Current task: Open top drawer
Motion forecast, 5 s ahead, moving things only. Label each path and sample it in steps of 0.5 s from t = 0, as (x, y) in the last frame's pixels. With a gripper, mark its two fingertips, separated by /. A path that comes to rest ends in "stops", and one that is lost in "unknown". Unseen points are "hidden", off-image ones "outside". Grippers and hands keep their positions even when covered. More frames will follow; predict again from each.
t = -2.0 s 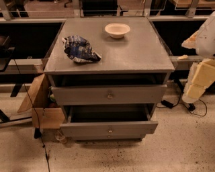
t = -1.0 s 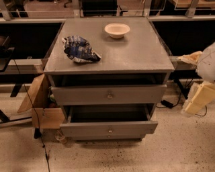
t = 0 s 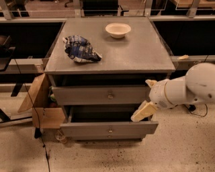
white gripper with yellow fingers: (146, 81)/(132, 120) (146, 78)/(132, 116) (141, 79)/(129, 116) (134, 80)/(123, 115) (126, 80)/(116, 114) (119, 81)/(110, 112) (116, 81)/(106, 109) (115, 84)/(108, 104) (113, 87)/(109, 99) (112, 90)/(110, 96) (113, 91)/(112, 97)

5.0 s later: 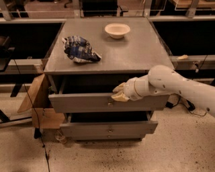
grey top drawer: (109, 93) (109, 94) (109, 94) (109, 95) (109, 95) (109, 98) (110, 100) stops
white gripper with yellow fingers: (113, 91)/(112, 97) (116, 92)/(115, 100) (124, 90)/(124, 113) (129, 90)/(130, 123) (128, 93)/(127, 115) (128, 100)/(128, 111) (129, 103)/(128, 111) (129, 103)/(129, 111) (129, 104)/(129, 113) (128, 105)/(130, 117) (128, 105)/(130, 122)

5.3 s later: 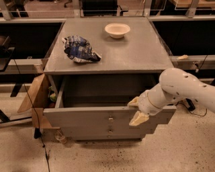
grey top drawer: (110, 101) (110, 102) (110, 104) (110, 104) (110, 104) (110, 104) (110, 104) (110, 105) (110, 105) (110, 109) (111, 111)
white gripper with yellow fingers: (128, 105)/(130, 125) (130, 107)/(131, 119) (131, 111)/(132, 120) (132, 111)/(132, 120) (132, 111)/(133, 120) (133, 101)/(140, 134) (132, 98)/(142, 139) (134, 105)/(139, 138) (135, 111)/(137, 136) (135, 118)/(137, 135) (135, 122)/(137, 136)

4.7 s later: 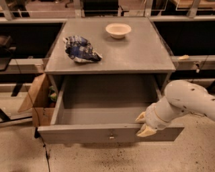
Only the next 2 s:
grey top drawer: (111, 110) (111, 111) (111, 113) (111, 114) (111, 116)
white gripper with yellow fingers: (136, 121)/(137, 135) (136, 123)/(137, 137) (136, 127)/(139, 140) (139, 123)/(147, 155) (142, 120)/(155, 170)

